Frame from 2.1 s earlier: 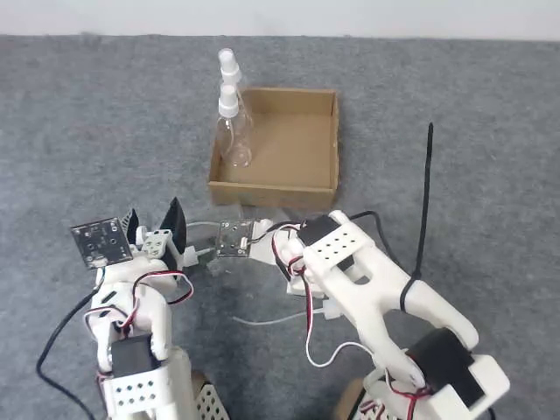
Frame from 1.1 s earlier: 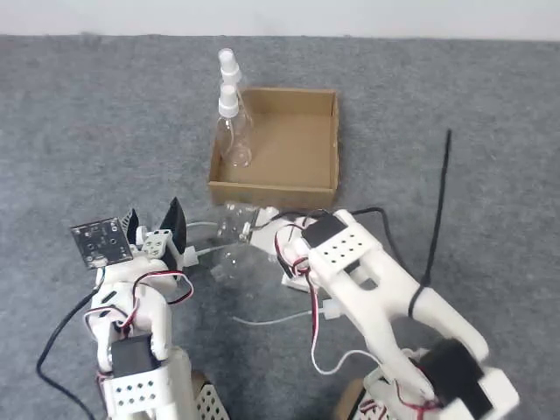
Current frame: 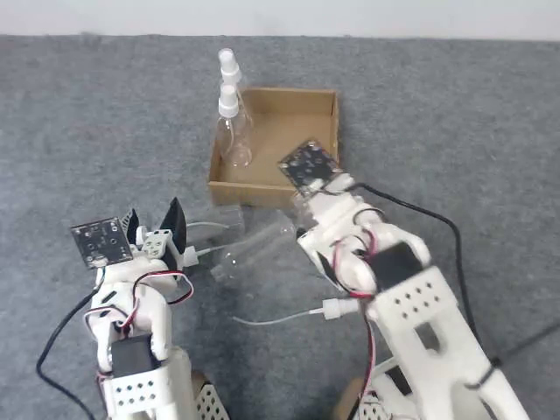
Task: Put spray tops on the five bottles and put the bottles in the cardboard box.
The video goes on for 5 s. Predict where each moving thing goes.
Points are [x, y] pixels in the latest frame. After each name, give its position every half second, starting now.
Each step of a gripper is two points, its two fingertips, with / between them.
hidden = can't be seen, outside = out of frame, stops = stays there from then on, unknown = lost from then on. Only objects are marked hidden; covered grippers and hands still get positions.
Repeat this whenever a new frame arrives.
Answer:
clear plastic bottle: [315, 220] [338, 213] [377, 204] [412, 199] [430, 197] [437, 197] [438, 197] [458, 196] stops
left gripper: [133, 208]/[176, 197] [133, 208]/[176, 197] [133, 208]/[176, 197] [137, 208]/[180, 197] [160, 201]/[203, 198] [196, 190]/[239, 198] [254, 213]/[293, 228] [296, 252]/[329, 278] [314, 275]/[340, 302] [322, 283]/[341, 311] [321, 288]/[336, 315]
right gripper: [297, 233]/[331, 207] [312, 214]/[353, 193] [349, 199]/[396, 187] [383, 186]/[435, 184] [402, 181]/[454, 184] [411, 178]/[463, 185] [411, 177]/[463, 183] [433, 174]/[484, 185] stops

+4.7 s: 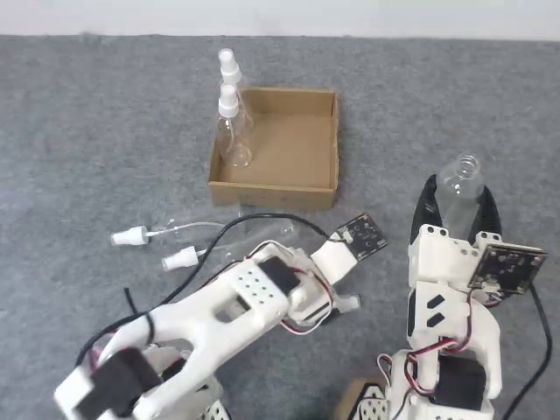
white spray top with tube: [313, 311] [312, 307] [312, 306] [313, 309] [314, 310] [314, 310] [314, 312] [311, 309] [306, 302] [304, 298] hidden
left gripper: [322, 286]/[339, 314] [321, 289]/[333, 316] [321, 290]/[333, 317] [316, 287]/[327, 314] [320, 291]/[330, 320] [328, 295]/[337, 327] [333, 298]/[339, 322] [330, 299]/[336, 316] [324, 297]/[330, 314] [316, 294]/[323, 312] [303, 281]/[312, 298]

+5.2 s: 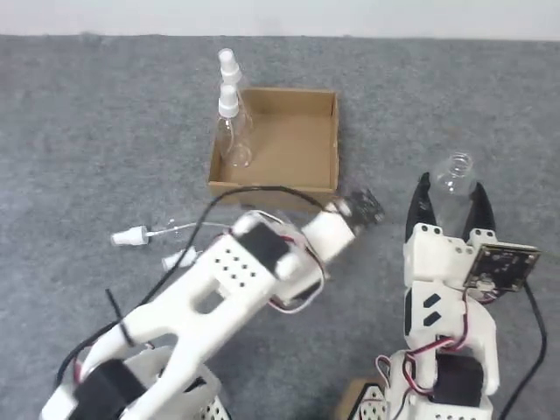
clear plastic bottle: [452, 194] [420, 193] [388, 196] [356, 200] [338, 208] [323, 216] [307, 224] [290, 233] [276, 241] stops
white spray top with tube: hidden [251, 267] [235, 239] [214, 205] [190, 189] [164, 179] [152, 177] [161, 188] [169, 197] [174, 196] [188, 194]
left gripper: [297, 270]/[308, 285] [282, 234]/[297, 246] [247, 210]/[269, 216] [206, 189]/[236, 189] [171, 180]/[207, 174] [139, 175]/[180, 161] [122, 176]/[167, 158] [131, 186]/[175, 169] [139, 194]/[183, 179] [143, 194]/[188, 179] [158, 190]/[201, 177]
right gripper: [428, 172]/[479, 182] [391, 175]/[443, 177] [359, 180]/[408, 174] [327, 186]/[374, 173] [309, 196]/[354, 179] [294, 207]/[337, 188] [278, 218]/[319, 196] [259, 231]/[298, 204] [244, 241]/[282, 210] stops

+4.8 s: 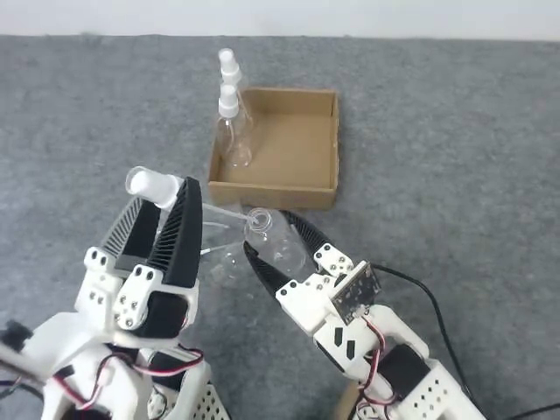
white spray top with tube: [177, 194] [204, 192] [224, 200] [244, 208] [248, 214] [253, 221] [253, 221] [255, 222] [254, 221] [266, 223] [275, 224]
left gripper: [147, 192]/[192, 178] [173, 186]/[215, 175] [197, 188]/[237, 182] [220, 190]/[258, 190] [226, 188]/[266, 194] [231, 186]/[274, 197] [226, 183]/[272, 197] [197, 177]/[242, 184] [165, 171]/[209, 167] [194, 174]/[237, 176] [213, 175]/[255, 182]

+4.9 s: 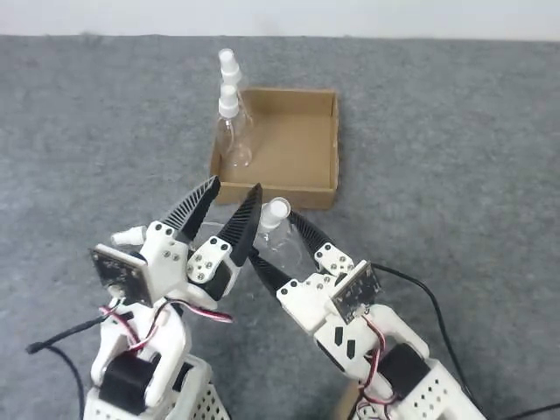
clear plastic bottle: [280, 243] [278, 243] [277, 242] [276, 241] [273, 234] [270, 233] [270, 233] [275, 230] [281, 237] [284, 237] [276, 223]
white spray top with tube: [276, 224] [272, 223] [269, 221] [272, 223] [283, 231] [279, 232] [279, 232] [283, 229] [286, 233] [290, 232] [276, 209]
left gripper: [217, 176]/[259, 184] [198, 172]/[241, 177] [188, 172]/[231, 175] [213, 186]/[251, 190] [224, 188]/[262, 196] [180, 182]/[219, 183] [130, 192]/[167, 184] [121, 202]/[157, 191] stops
right gripper: [245, 242]/[283, 209] [247, 239]/[284, 208] [248, 236]/[285, 207] [249, 237]/[285, 207] [249, 238]/[286, 206] [248, 238]/[283, 207] [248, 238]/[283, 207] [251, 235]/[287, 205] [258, 242]/[294, 214] [261, 241]/[297, 212] [246, 221]/[285, 190]

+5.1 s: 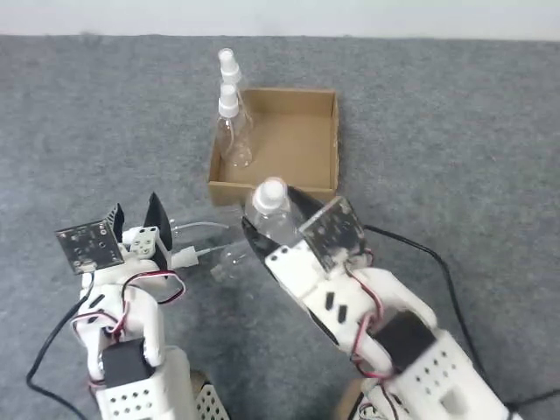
clear plastic bottle: [274, 220] [252, 200] [231, 177] [229, 167] [231, 161] [233, 162] stops
white spray top with tube: [272, 204] [249, 184] [226, 159] [224, 147] [227, 139] [228, 139] [228, 142] [228, 142] [228, 143] [230, 143] [233, 143]
right gripper: [242, 216]/[282, 185] [222, 196]/[263, 168] [203, 174]/[242, 148] [202, 161]/[241, 138] [206, 149]/[245, 132] [210, 150]/[248, 133] [210, 154]/[248, 137] [209, 155]/[247, 139] [208, 156]/[247, 140] [210, 163]/[249, 144] [211, 168]/[253, 146]

